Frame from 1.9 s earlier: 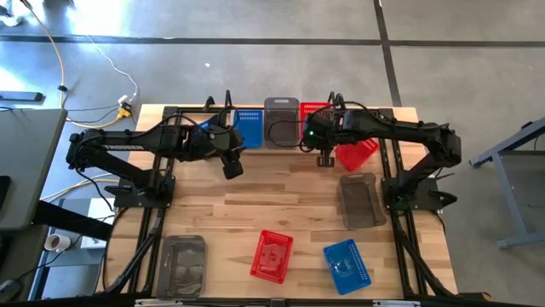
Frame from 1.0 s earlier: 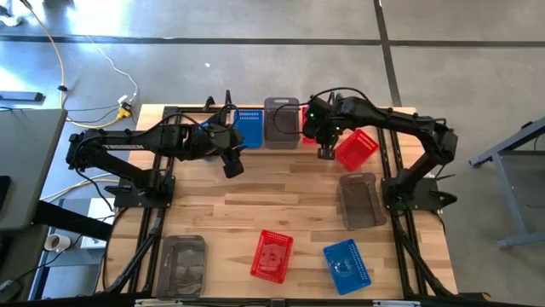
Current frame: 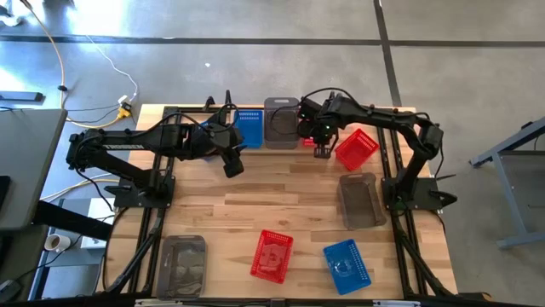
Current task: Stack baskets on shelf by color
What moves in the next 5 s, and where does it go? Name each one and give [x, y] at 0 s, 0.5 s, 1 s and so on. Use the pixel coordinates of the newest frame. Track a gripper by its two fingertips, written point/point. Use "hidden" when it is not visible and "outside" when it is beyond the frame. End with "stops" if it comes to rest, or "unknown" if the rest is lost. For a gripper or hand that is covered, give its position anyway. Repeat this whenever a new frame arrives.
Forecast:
robot's left gripper: [245, 138]/[247, 145] [245, 138]/[247, 145] [244, 135]/[246, 142] [244, 136]/[246, 142] [244, 136]/[246, 142] [244, 136]/[246, 142] [246, 144]/[248, 150] [235, 179]/[235, 185] [210, 220]/[209, 227] [177, 252]/[176, 260] [173, 272]/[171, 283]
robot's right gripper: [316, 141]/[316, 141] [317, 142]/[317, 142] [318, 142]/[318, 142] [317, 144]/[317, 143] [318, 145]/[318, 140] [318, 145]/[318, 139] [314, 158]/[316, 153] [314, 177]/[316, 172] [311, 190]/[313, 185] [313, 203]/[315, 198] [313, 204]/[316, 199]

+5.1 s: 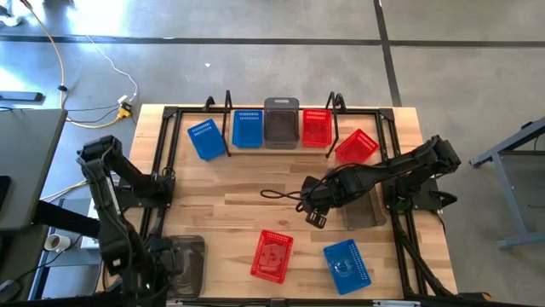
gray translucent container: [181, 268] [181, 268] [181, 268] [182, 267] [188, 261] [206, 242] [228, 210] [250, 177] [257, 148] [263, 118] [270, 101]
robot's left gripper: [174, 277]/[173, 288] [178, 294]/[176, 305] [174, 295]/[172, 305] [172, 292]/[171, 301] [176, 296]/[176, 296] [198, 280]/[198, 280] [219, 253]/[219, 253] [241, 206]/[241, 206] [251, 171]/[251, 171] [256, 146]/[256, 146] [263, 127]/[263, 127]
robot's right gripper: [313, 204]/[316, 199] [313, 202]/[315, 197] [313, 203]/[315, 197] [313, 203]/[316, 198] [313, 203]/[315, 198] [315, 209]/[317, 204] [312, 214]/[315, 208] [308, 191]/[311, 186] [306, 172]/[310, 167] [306, 160]/[311, 156] [306, 155]/[311, 150]

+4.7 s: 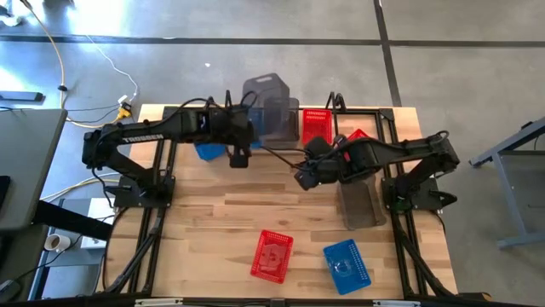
gray translucent container: [266, 106] [274, 98] [278, 103] [278, 108] [278, 112] [277, 113] [278, 118] [279, 122] stops
robot's left gripper: [258, 138]/[258, 138] [266, 124]/[266, 124] [268, 133]/[268, 133] [268, 136]/[268, 136] [268, 138]/[268, 138] [269, 139]/[269, 139] [268, 136]/[268, 139] [271, 136]/[271, 141] [264, 129]/[264, 134] [252, 117]/[254, 121] [256, 117]/[258, 120]
robot's right gripper: [306, 158]/[311, 153] [306, 153]/[311, 149] [306, 153]/[311, 148] [306, 153]/[311, 149] [306, 153]/[311, 149] [306, 153]/[311, 149] [306, 153]/[311, 149] [306, 153]/[311, 149] [306, 154]/[311, 150] [307, 151]/[311, 146] [309, 145]/[312, 140]

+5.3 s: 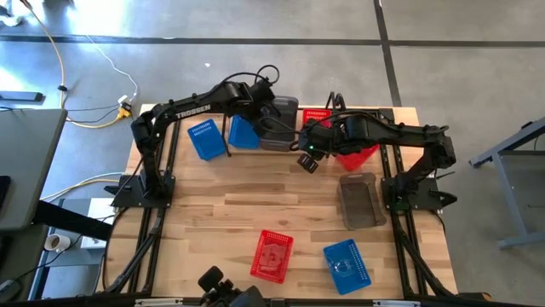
robot's left gripper: [253, 112]/[255, 115] [255, 117]/[257, 120] [258, 121]/[260, 124] [256, 116]/[259, 120] [251, 113]/[254, 117] [252, 130]/[254, 134] [253, 139]/[255, 143] [249, 135]/[252, 139] [248, 131]/[250, 135] stops
robot's right gripper: [309, 146]/[312, 141] [309, 146]/[312, 141] [309, 146]/[312, 141] [309, 146]/[312, 142] [319, 150]/[322, 145] [342, 145]/[346, 140] [356, 151]/[361, 147] [348, 157]/[353, 154] [348, 164]/[354, 159] [347, 167]/[353, 162] [347, 169]/[353, 165]

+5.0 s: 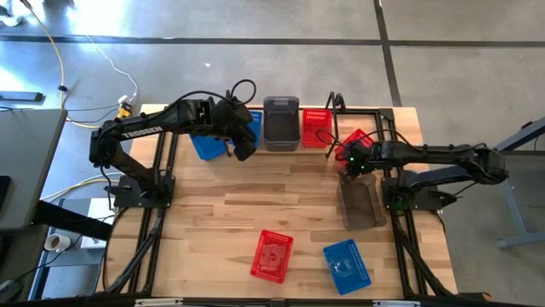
red plastic basket: [356, 149] [355, 149] [359, 146] [366, 130] [358, 103] [332, 89] [324, 107] [318, 121] stops
robot's right gripper: [347, 169]/[353, 165] [349, 168]/[352, 166] [350, 159]/[350, 159] [357, 144]/[357, 144] [358, 112]/[358, 112] [333, 114]/[333, 114] [323, 136]/[323, 136] stops

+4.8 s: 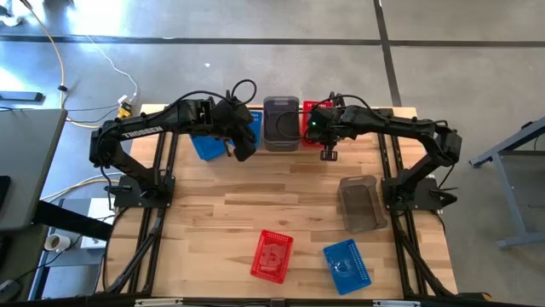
robot's left gripper: [248, 130]/[250, 135] [248, 130]/[250, 135] [248, 130]/[250, 135] [249, 132]/[251, 136] [243, 145]/[245, 150] [233, 174]/[235, 178] [227, 197]/[228, 202] [223, 219]/[223, 224] [226, 224]/[226, 229] stops
robot's right gripper: [322, 138]/[322, 138] [321, 140]/[321, 137] [321, 141]/[321, 136] [320, 142]/[320, 137] [322, 163]/[323, 158] [328, 190]/[329, 185] [334, 224]/[335, 219] [347, 251]/[349, 245] [359, 254]/[364, 249] [360, 266]/[368, 260] [360, 269]/[368, 264]

